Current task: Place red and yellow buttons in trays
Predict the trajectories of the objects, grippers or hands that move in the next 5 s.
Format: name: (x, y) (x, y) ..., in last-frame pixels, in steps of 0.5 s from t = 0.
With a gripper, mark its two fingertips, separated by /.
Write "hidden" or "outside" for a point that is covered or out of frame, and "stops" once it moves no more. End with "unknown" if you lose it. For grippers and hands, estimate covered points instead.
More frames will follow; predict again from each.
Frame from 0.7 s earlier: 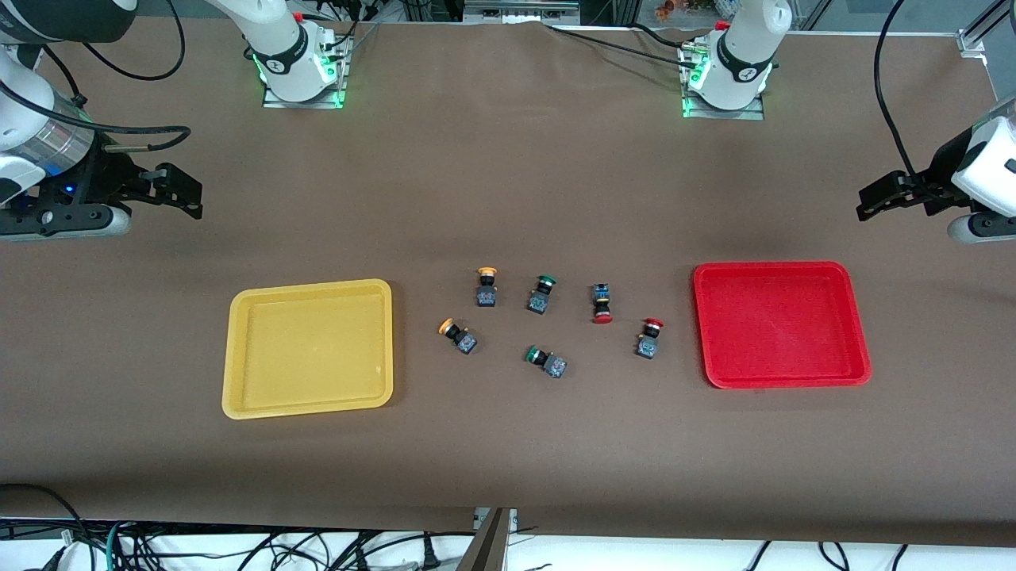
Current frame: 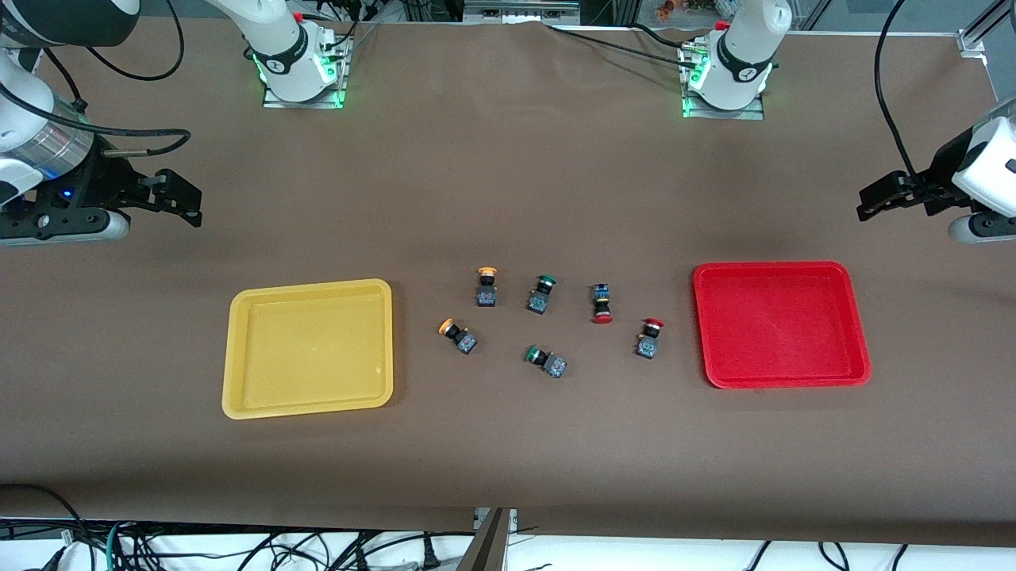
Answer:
robot's left gripper: (861, 215)/(923, 209) (861, 215)/(923, 210) (861, 215)/(923, 210) (861, 215)/(923, 210) (859, 215)/(921, 209) (775, 219)/(832, 222) (683, 293)/(732, 300) (637, 320)/(680, 329) (628, 328)/(670, 339) (626, 335)/(665, 348) (648, 341)/(666, 346)
robot's right gripper: (132, 226)/(197, 222) (131, 227)/(196, 223) (131, 227)/(196, 223) (119, 226)/(185, 223) (118, 224)/(185, 220) (175, 231)/(238, 221) (297, 289)/(348, 274) (400, 337)/(443, 318) (437, 356)/(475, 332) (447, 359)/(481, 336) (458, 354)/(473, 344)

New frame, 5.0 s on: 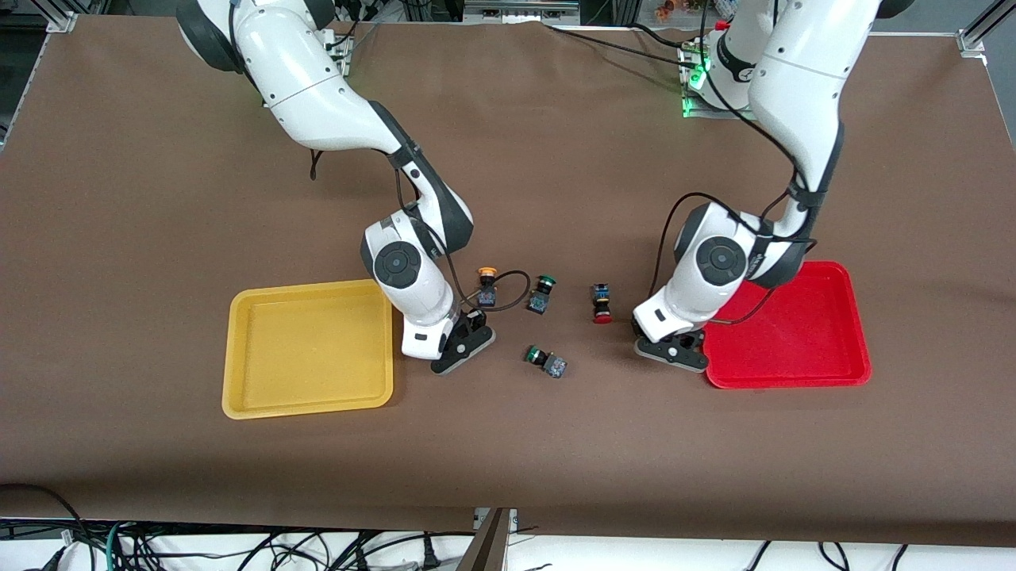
yellow button: (486, 287) (486, 287) (486, 287) (486, 287) (486, 287) (486, 287) (484, 288) (449, 301) (379, 328) (356, 337) (356, 338)
red button: (602, 303) (602, 303) (602, 303) (602, 303) hidden hidden hidden (723, 319) (769, 325) (781, 327) (779, 327)
robot's left gripper: (648, 341)/(666, 346) (732, 322)/(752, 324) (745, 326)/(771, 328) (664, 303)/(711, 302) (582, 300)/(623, 292) (586, 300)/(613, 295) (634, 309)/(650, 306) (760, 323)/(777, 324) (781, 323)/(797, 325) (772, 323)/(807, 329) (800, 326)/(855, 336)
robot's right gripper: (458, 354)/(473, 344) (389, 359)/(405, 347) (304, 373)/(325, 358) (335, 353)/(370, 335) (434, 309)/(471, 306) (469, 293)/(504, 299) (477, 289)/(496, 293) (416, 307)/(435, 306) (343, 332)/(363, 329) (321, 343)/(366, 336) (266, 304)/(321, 296)

